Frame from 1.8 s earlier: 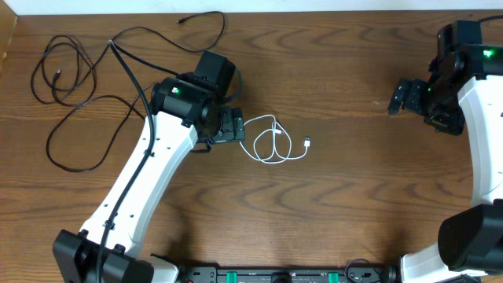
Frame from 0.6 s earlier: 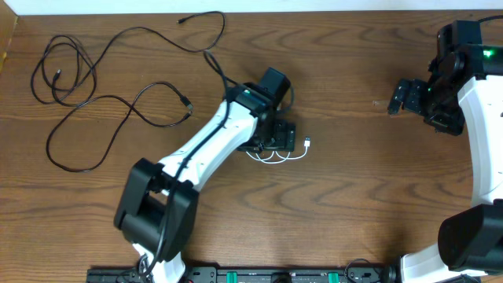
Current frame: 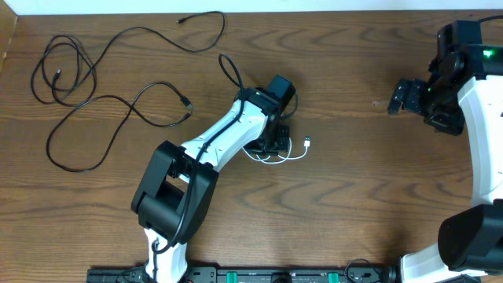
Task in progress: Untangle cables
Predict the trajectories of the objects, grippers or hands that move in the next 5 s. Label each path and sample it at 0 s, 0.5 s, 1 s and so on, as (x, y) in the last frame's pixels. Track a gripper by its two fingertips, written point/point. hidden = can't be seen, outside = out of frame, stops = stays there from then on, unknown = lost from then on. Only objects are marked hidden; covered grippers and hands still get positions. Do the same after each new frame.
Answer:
white USB cable: (273, 141) (267, 140) (190, 155) (113, 171) (77, 178) hidden hidden hidden hidden hidden (12, 172)
robot's left gripper: (271, 153)/(272, 153) (249, 124)/(251, 124) (116, 113)/(118, 112) (50, 134)/(52, 133) (8, 153)/(8, 151) outside outside outside outside outside outside

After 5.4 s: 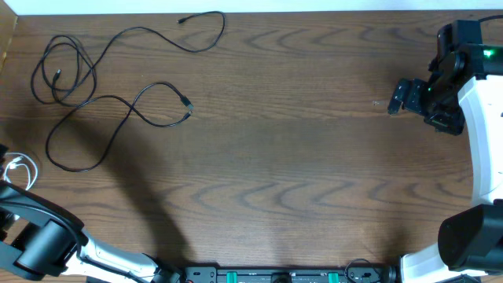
white USB cable: (17, 173) (14, 178) (20, 184) (15, 181) (20, 187) (26, 193) stops
robot's left gripper: outside outside (10, 206)/(17, 196) outside outside (0, 210)/(13, 186) outside (30, 124)/(36, 101) (143, 117)/(158, 100) (146, 152)/(169, 139) (153, 199)/(177, 190)

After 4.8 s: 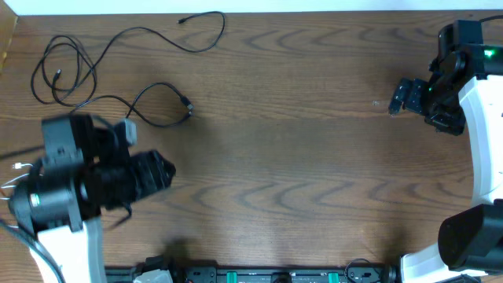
robot's left gripper: (149, 181)/(173, 170) (153, 208)/(177, 200) (144, 214)/(184, 200) (144, 214)/(184, 200) (152, 216)/(193, 208) (163, 223)/(201, 218) (168, 227)/(205, 224) (166, 229)/(204, 230) (166, 221)/(204, 225) (165, 191)/(205, 201) (176, 171)/(214, 186)

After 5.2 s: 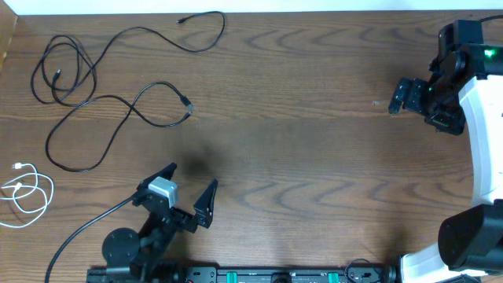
robot's left gripper: (178, 164)/(215, 180) (173, 154)/(212, 169) (163, 149)/(204, 159) (151, 148)/(193, 153) (151, 159)/(190, 159) (149, 159)/(189, 159) (145, 160)/(185, 158) stops
robot's right gripper: (393, 110)/(434, 126) (393, 110)/(434, 126) (393, 110)/(434, 126) (393, 110)/(434, 126) (393, 109)/(434, 126) (393, 109)/(434, 126) (393, 109)/(434, 126) (393, 109)/(434, 126) (393, 109)/(434, 126) (393, 109)/(434, 126) (402, 106)/(447, 123)

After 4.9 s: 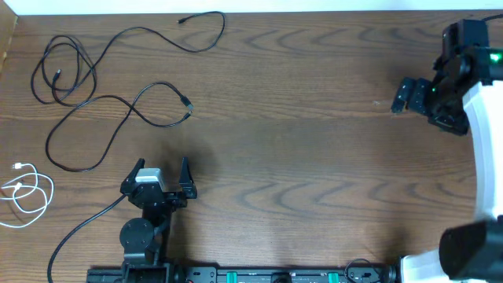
robot's right gripper: (397, 107)/(441, 124) (421, 91)/(471, 110) (394, 103)/(441, 114) (377, 132)/(422, 130) (368, 155)/(411, 149) (365, 159)/(408, 152) (362, 162)/(405, 154) (373, 160)/(418, 155) (371, 159)/(415, 156) (369, 160)/(413, 156) (373, 159)/(418, 156)

